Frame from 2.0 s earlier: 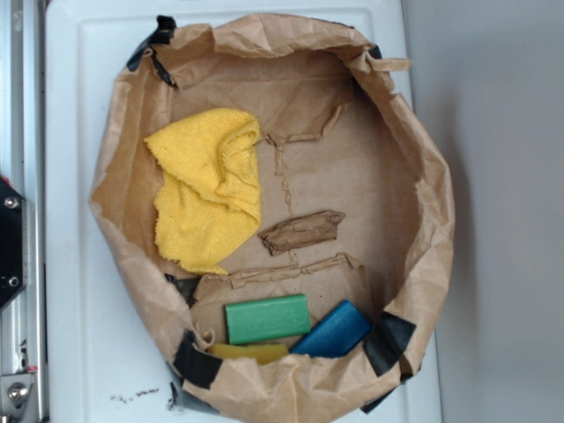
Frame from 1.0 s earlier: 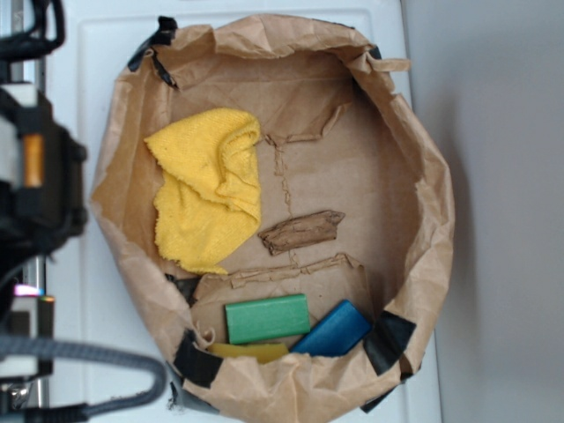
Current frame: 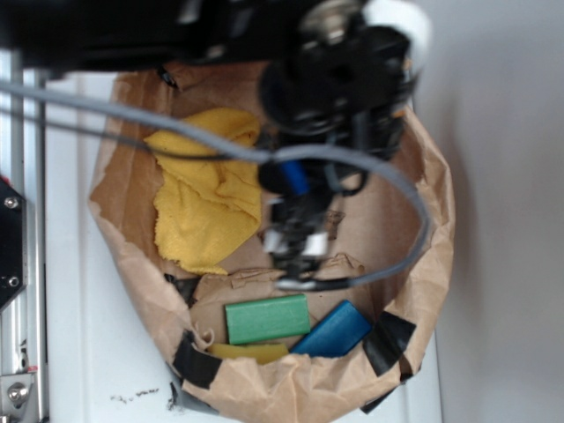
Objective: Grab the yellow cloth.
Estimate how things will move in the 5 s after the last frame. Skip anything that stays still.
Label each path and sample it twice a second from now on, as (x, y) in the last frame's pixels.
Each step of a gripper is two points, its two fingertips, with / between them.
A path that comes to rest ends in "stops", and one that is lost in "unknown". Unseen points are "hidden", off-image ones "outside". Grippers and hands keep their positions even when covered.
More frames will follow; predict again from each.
robot's right gripper: (314, 158)/(311, 254) (212, 144)/(193, 234) (213, 142)/(195, 233) (206, 154)/(189, 236) (227, 161)/(214, 234) (231, 181)/(227, 230) (229, 205)/(228, 233) (223, 181)/(221, 222) (234, 151)/(225, 234) (262, 154)/(249, 233) (280, 164)/(265, 238)

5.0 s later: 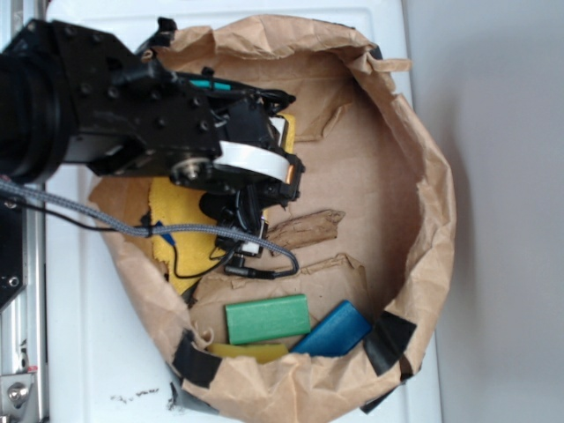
yellow cloth: (213, 187) (213, 188) (214, 187) (213, 186) (213, 186) (213, 186) (213, 188) (215, 189) (222, 188) (219, 181) (188, 185)
brown piece of wood: (301, 232) (301, 232) (301, 232) (301, 232) (301, 232) (304, 231) (316, 225) stops
robot's right gripper: (280, 164)/(265, 238) (269, 186)/(261, 231) (269, 200)/(265, 223) (264, 195)/(261, 219) (271, 179)/(266, 213) (287, 164)/(276, 236) (286, 170)/(270, 242) (291, 174)/(274, 244) (290, 187)/(281, 228) (288, 196)/(283, 222) (252, 205)/(250, 232)

